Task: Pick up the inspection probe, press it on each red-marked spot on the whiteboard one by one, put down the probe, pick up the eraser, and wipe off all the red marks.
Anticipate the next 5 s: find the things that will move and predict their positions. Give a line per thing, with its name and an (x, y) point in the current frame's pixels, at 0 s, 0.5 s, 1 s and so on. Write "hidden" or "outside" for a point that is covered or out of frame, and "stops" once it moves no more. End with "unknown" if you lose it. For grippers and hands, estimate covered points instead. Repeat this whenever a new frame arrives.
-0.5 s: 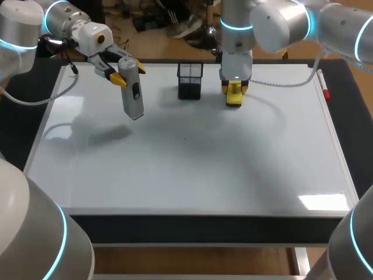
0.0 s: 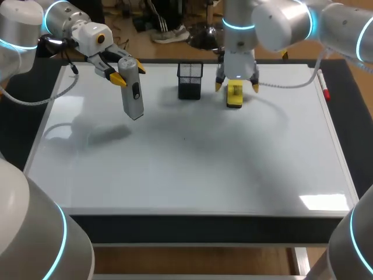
grey inspection probe: (131, 88) (131, 88) (131, 88) (131, 88) (131, 88) (131, 84) (132, 74) (132, 65) (143, 44) (158, 39) (173, 36)
robot's left gripper: (134, 75) (134, 75) (134, 75) (134, 75) (134, 75) (134, 75) (136, 74) (137, 50) (148, 29) (164, 20) (179, 21)
robot's right gripper: (238, 90) (247, 80) (265, 67) (279, 58) (287, 56) stops

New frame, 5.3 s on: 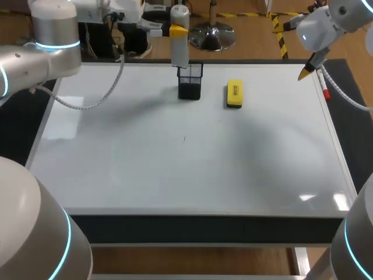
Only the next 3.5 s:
grey inspection probe: (180, 36) (187, 39) (188, 42) (190, 45) (190, 51) (190, 58) (190, 64) (189, 66)
robot's left gripper: (185, 21) (192, 23) (193, 26) (194, 30) (194, 35) (194, 44) (195, 49) (193, 52)

